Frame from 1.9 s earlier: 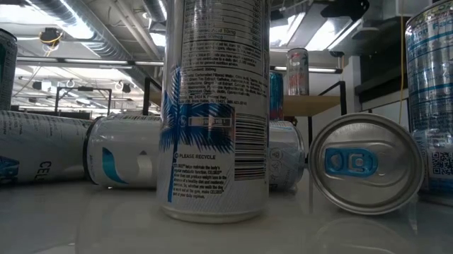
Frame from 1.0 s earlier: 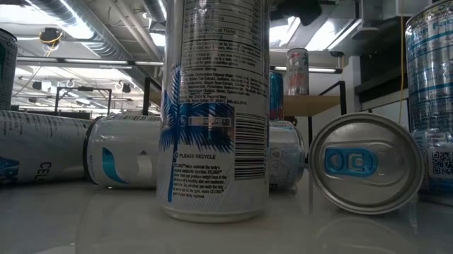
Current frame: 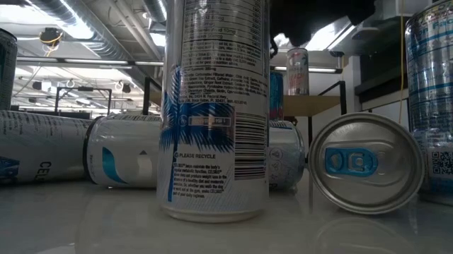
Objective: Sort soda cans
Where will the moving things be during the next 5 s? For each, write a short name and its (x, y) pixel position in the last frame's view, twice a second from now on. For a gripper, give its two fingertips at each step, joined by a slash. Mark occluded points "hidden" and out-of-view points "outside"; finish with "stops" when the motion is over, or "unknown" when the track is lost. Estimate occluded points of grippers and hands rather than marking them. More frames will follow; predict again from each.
silver Diet Coke can: hidden hidden hidden hidden (253, 116) (277, 46) (286, 14) (280, 6) (266, 18) hidden hidden
robot's left gripper: outside outside outside outside outside outside outside outside outside (210, 1)/outside (209, 4)/outside
robot's right gripper: (246, 34)/(224, 59) (241, 54)/(219, 73) (242, 53)/(219, 73) (241, 54)/(220, 73) (243, 48)/(227, 66) outside outside outside outside/(253, 15) (230, 23)/(232, 35) (222, 33)/(224, 44)

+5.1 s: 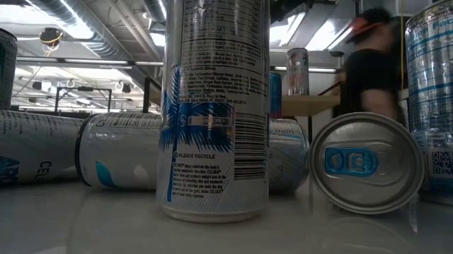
robot's left gripper: (209, 4)/outside (209, 4)/outside (209, 4)/outside (210, 3)/outside outside (230, 9)/outside (235, 35)/(249, 29) (228, 43)/(244, 36) (228, 43)/(243, 36) (232, 42)/(243, 35) (232, 41)/(243, 35)
robot's right gripper: (222, 34)/(224, 44) (223, 36)/(226, 46) (224, 38)/(227, 49) (223, 39)/(229, 51) (232, 25)/(238, 38) (263, 2)/(265, 18) outside/(288, 10) outside/(291, 13) stops

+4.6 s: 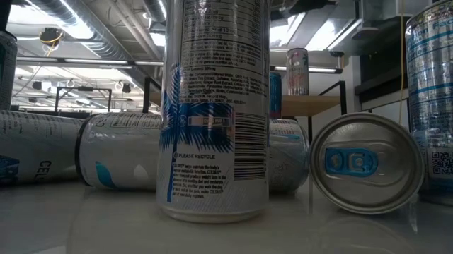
robot's left gripper: (232, 42)/(243, 35) (232, 41)/(242, 35) (228, 34)/(238, 27) (206, 21)/(214, 15) (183, 19)/(191, 14) (185, 43)/(194, 40) (182, 50)/(191, 48) stops

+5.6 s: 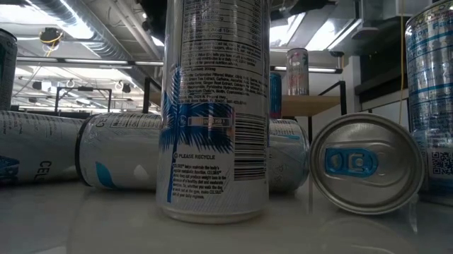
robot's left gripper: (178, 53)/(189, 52) (178, 51)/(188, 51) (175, 47)/(187, 48) (171, 27)/(183, 22) (180, 4)/outside (189, 4)/outside (193, 16)/outside (195, 21)/outside (141, 31)/(153, 0) (38, 22)/(56, 3) (5, 8)/outside
robot's right gripper: outside/(291, 13) outside/(291, 13) outside/(291, 13) outside/(291, 13) outside/(291, 13) outside/(295, 18) outside/(293, 11) outside/(293, 7) outside/(293, 4) outside/(295, 6) outside/(296, 7)

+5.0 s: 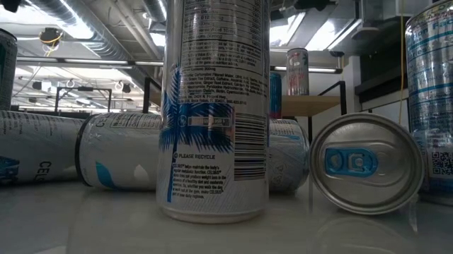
silver Diet Coke can: hidden hidden hidden hidden (4, 78) (5, 77) (40, 64) (98, 44) (132, 32) hidden hidden
robot's left gripper: (5, 8)/outside outside outside outside outside outside (13, 34)/(21, 27) (85, 9)/outside (152, 20)/(164, 2) (199, 32)/(208, 17) (216, 31)/(225, 18)
robot's right gripper: outside/(296, 7) outside/(297, 8) outside/(297, 8) outside/(297, 8) outside/(297, 8) outside/(297, 8) outside/(297, 7) outside/(297, 7) outside/(297, 7) outside/(296, 7) outside/(275, 8)

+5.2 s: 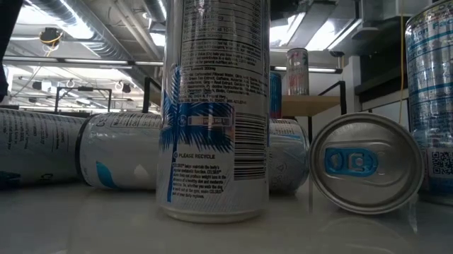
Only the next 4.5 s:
silver Diet Coke can: hidden hidden (181, 56) (177, 64) (176, 73) hidden hidden hidden hidden hidden
robot's left gripper: (215, 32)/(224, 20) (191, 44)/(200, 34) (178, 47)/(186, 39) (172, 48)/(179, 42) (172, 48)/(180, 41) (179, 48)/(189, 40) (195, 44)/(206, 36) (201, 36)/(211, 28) (190, 2)/outside outside
robot's right gripper: outside/(260, 11) (247, 15)/(243, 36) (242, 26)/(239, 44) (241, 26)/(239, 44) (242, 26)/(239, 44) (242, 26)/(239, 44) (242, 26)/(239, 44) (232, 16)/(231, 34) outside/(219, 10) outside/(196, 10)

